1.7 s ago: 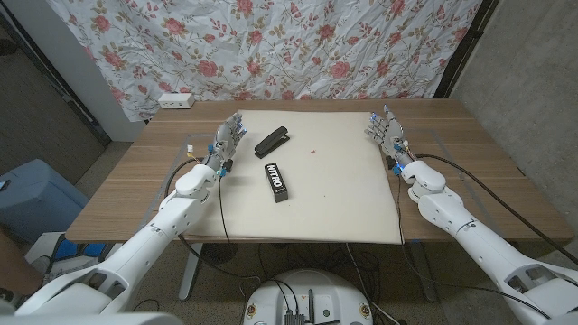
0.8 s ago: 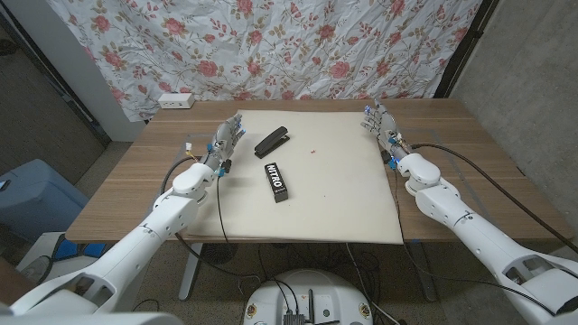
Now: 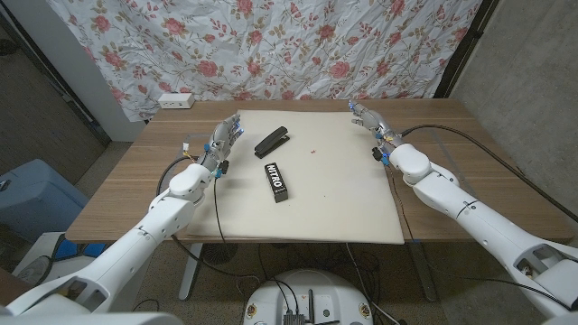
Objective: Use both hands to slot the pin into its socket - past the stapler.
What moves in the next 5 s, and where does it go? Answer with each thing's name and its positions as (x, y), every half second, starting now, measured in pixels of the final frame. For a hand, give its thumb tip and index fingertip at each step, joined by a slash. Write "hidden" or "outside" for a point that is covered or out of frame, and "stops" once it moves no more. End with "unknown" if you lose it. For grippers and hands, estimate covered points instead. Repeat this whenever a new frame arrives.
right robot hand: (352, 121)/(350, 102) (339, 119)/(340, 103) (326, 117)/(330, 104) (320, 121)/(322, 107) (318, 127)/(318, 110) (318, 132)/(315, 114) (319, 137)/(314, 119) (320, 142)/(313, 126) (319, 146)/(312, 132) (317, 150)/(311, 137) (316, 154)/(310, 142)

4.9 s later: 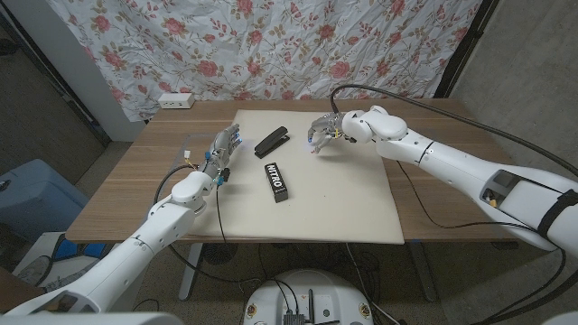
right robot hand: (316, 153)/(310, 142) (316, 155)/(310, 145) (316, 156)/(310, 148) (316, 157)/(311, 151) (316, 157)/(311, 151) (316, 156)/(312, 152) stops

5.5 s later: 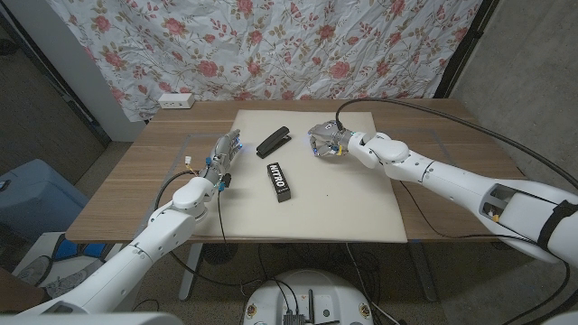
left robot hand: (238, 133)/(239, 130) (238, 133)/(240, 129) (238, 133)/(240, 129) (238, 133)/(240, 129) (242, 131)/(244, 127) (251, 128)/(252, 123) (261, 124)/(260, 119) (271, 123)/(270, 117) (284, 125)/(282, 120) (294, 131)/(291, 125) (305, 136)/(301, 130)
right robot hand: (318, 157)/(316, 155) (319, 157)/(317, 155) (319, 155)/(317, 154) (319, 153)/(317, 152) (319, 150)/(317, 149) (318, 147)/(317, 146) (318, 144)/(317, 143) (318, 141)/(318, 139) (320, 137)/(319, 135) (321, 135)/(321, 133) (321, 133)/(323, 131)

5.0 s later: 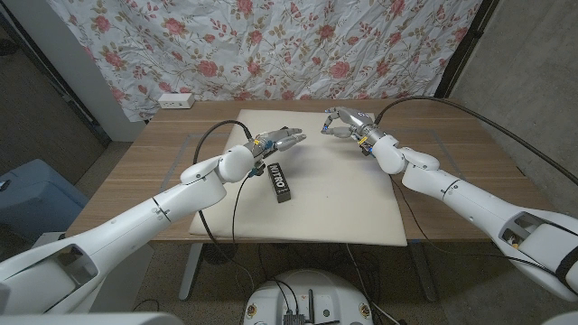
small red pin: (322, 133) (323, 131) (323, 131) (324, 130) (324, 130) (323, 131) (320, 133) (319, 135) (317, 137) (316, 141) (317, 144)
left robot hand: (305, 136)/(302, 130) (312, 145)/(306, 139) (315, 152)/(309, 145) (318, 155)/(311, 150) (319, 158)/(313, 154) (319, 160)/(315, 160) stops
right robot hand: (322, 133)/(323, 131) (322, 131)/(324, 129) (323, 131)/(324, 129) (324, 131)/(325, 129) (324, 131)/(325, 129) (322, 132)/(323, 130) (319, 133)/(321, 131) (318, 135)/(320, 134) (317, 137)/(318, 136) (316, 141)/(317, 139) (317, 144)/(318, 143)

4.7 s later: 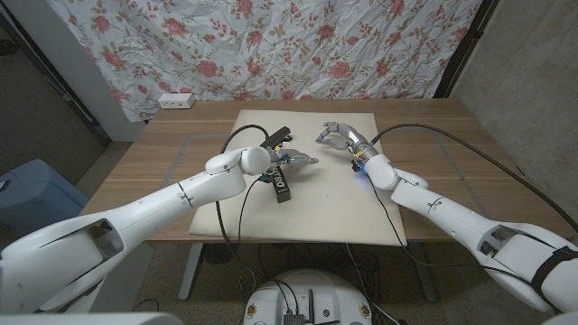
small red pin: (316, 142) (318, 145) (319, 148) (319, 152) (320, 154) (320, 156) stops
right robot hand: (316, 142)/(317, 141) (318, 145)/(318, 144) (319, 149)/(319, 147) (320, 152)/(319, 150) (321, 155)/(320, 153) (321, 157)/(320, 155) stops

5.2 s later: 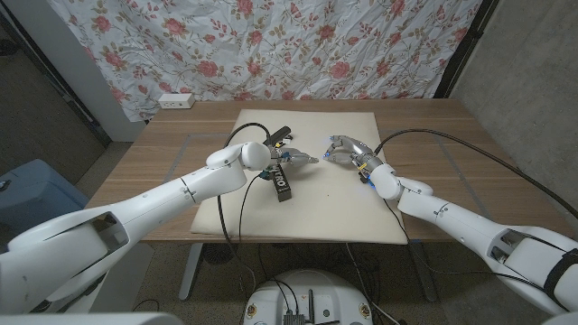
left robot hand: (318, 161)/(316, 160) (319, 161)/(317, 160) (319, 160)/(317, 159) (319, 160)/(317, 159) (319, 159)/(317, 159) (320, 159)/(318, 158) (320, 158)/(318, 158) (319, 159)/(317, 158) (318, 157)/(315, 156) (315, 149)/(311, 149) (311, 141)/(308, 141)
right robot hand: (324, 159)/(324, 157) (324, 159)/(324, 157) (325, 159)/(325, 157) (325, 160)/(325, 157) (324, 159)/(324, 156) (323, 159)/(324, 153) (323, 159)/(323, 149) (323, 156)/(324, 143) (324, 153)/(325, 138) (327, 148)/(328, 134) (330, 144)/(332, 130)

